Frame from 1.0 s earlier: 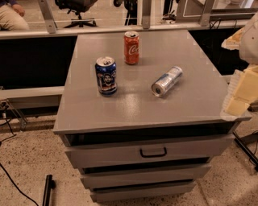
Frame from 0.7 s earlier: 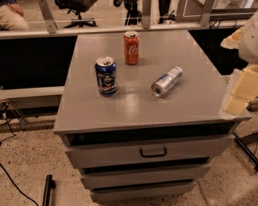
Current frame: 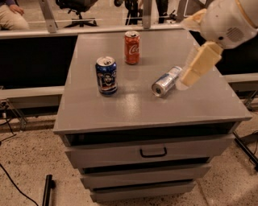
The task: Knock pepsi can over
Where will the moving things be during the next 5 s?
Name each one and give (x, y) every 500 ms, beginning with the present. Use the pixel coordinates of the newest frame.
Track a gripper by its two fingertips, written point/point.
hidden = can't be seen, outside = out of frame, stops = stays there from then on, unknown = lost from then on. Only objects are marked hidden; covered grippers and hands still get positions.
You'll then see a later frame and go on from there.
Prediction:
robot gripper with yellow fingers: (180, 86)/(182, 24) (144, 71)/(147, 13) (134, 66)/(137, 9) (131, 68)/(136, 12) (124, 72)/(132, 23) (118, 75)/(127, 32) (115, 79)/(123, 35) (112, 82)/(120, 38) (110, 87)/(117, 42) (105, 94)/(112, 49) (102, 98)/(109, 55)

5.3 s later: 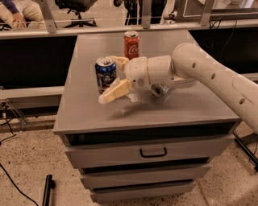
blue Pepsi can: (106, 76) (103, 78) (101, 78) (100, 75) (100, 65) (104, 59) (117, 59) (120, 68) (122, 77) (120, 85) (115, 89)
robot gripper with yellow fingers: (100, 101)/(107, 59) (96, 93)/(101, 65) (93, 88)/(98, 68) (92, 82)/(97, 65) (92, 73)/(96, 56) (97, 67)/(100, 51) (110, 69)/(112, 53) (115, 78)/(117, 61) (117, 89)/(118, 68) (119, 98)/(119, 71) (121, 101)/(121, 62)

